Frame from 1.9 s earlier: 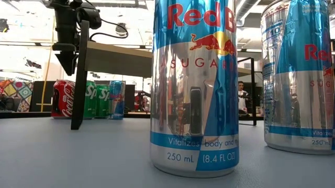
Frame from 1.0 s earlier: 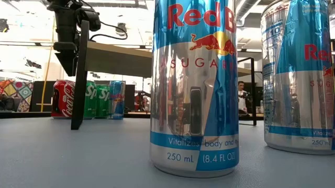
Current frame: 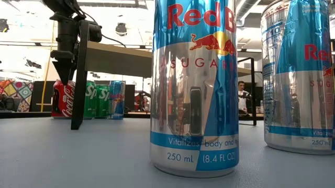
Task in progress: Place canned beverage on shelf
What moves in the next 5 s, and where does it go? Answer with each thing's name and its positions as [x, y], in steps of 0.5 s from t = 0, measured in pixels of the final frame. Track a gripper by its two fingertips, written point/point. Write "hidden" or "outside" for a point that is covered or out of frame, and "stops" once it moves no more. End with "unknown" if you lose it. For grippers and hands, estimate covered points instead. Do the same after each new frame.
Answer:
red Coca-Cola can: [63, 99] [63, 99] [60, 96] [56, 88] [61, 72] [65, 57] [76, 40] [99, 28] [129, 32] [150, 35] [157, 37]
robot's left gripper: [68, 84]/[65, 84] [65, 85]/[63, 85] [62, 77]/[61, 75] [61, 72]/[59, 69] [54, 67]/[51, 63] [66, 50]/[65, 45] [74, 24]/[74, 17] [94, 16]/[93, 7] [126, 15]/[123, 7] [150, 26]/[147, 19] [154, 24]/[148, 15]

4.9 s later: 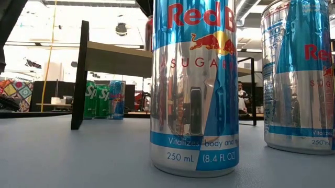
robot's left gripper: [153, 24]/[147, 14] [152, 7]/outside outside outside outside outside outside outside outside outside outside
robot's right gripper: [210, 4]/[206, 12] outside/[201, 4] outside [163, 7]/[151, 12] [160, 10]/[148, 18] [160, 18]/[148, 28] [158, 22]/[151, 30] [155, 27]/[154, 35] [171, 20]/[169, 29] [189, 7]/[187, 16] [199, 6]/[197, 15]

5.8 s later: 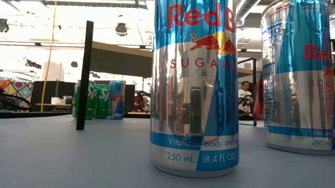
red Coca-Cola can: [269, 98] hidden hidden hidden hidden hidden hidden [275, 112] [275, 112] [274, 112] [271, 113]
robot's right gripper: [210, 12]/[209, 20] [253, 7]/[250, 15] [275, 39]/[267, 45] [275, 57]/[265, 61] [278, 75]/[267, 78] [279, 82]/[270, 83] [272, 54]/[267, 60] [278, 29]/[271, 35] [302, 67]/[268, 71] [296, 95]/[262, 97] [296, 111]/[261, 111]

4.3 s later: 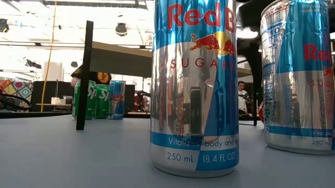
red Coca-Cola can: [275, 112] [272, 112] [269, 113] [268, 113] [272, 111] [267, 70] [257, 44] [245, 29] [237, 23] hidden hidden
robot's right gripper: [291, 82]/[257, 85] [294, 106]/[259, 106] [297, 113]/[263, 113] [297, 112]/[261, 113] [292, 121]/[260, 120] [268, 79]/[249, 84] [240, 10]/[236, 25] [225, 12]/[236, 18] [208, 14]/[224, 15] [201, 26]/[217, 28] [192, 35]/[215, 37]

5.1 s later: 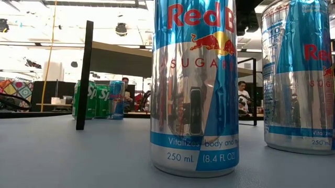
robot's right gripper: [192, 34]/[215, 36] outside/[217, 4] outside [207, 12]/[200, 19] [208, 27]/[202, 35] [205, 31]/[203, 38] [208, 34]/[214, 38] [209, 30]/[220, 36] [208, 34]/[220, 39] [203, 30]/[215, 35] [208, 14]/[218, 20]

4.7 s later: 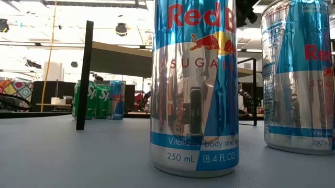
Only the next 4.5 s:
robot's right gripper: [202, 27]/[214, 32] outside/[224, 7] [233, 14]/[235, 22] [228, 23]/[228, 31] [217, 35]/[216, 43] [218, 40]/[220, 47] [222, 41]/[230, 46] [214, 38]/[222, 43] [211, 30]/[221, 37] [222, 5]/[226, 14]

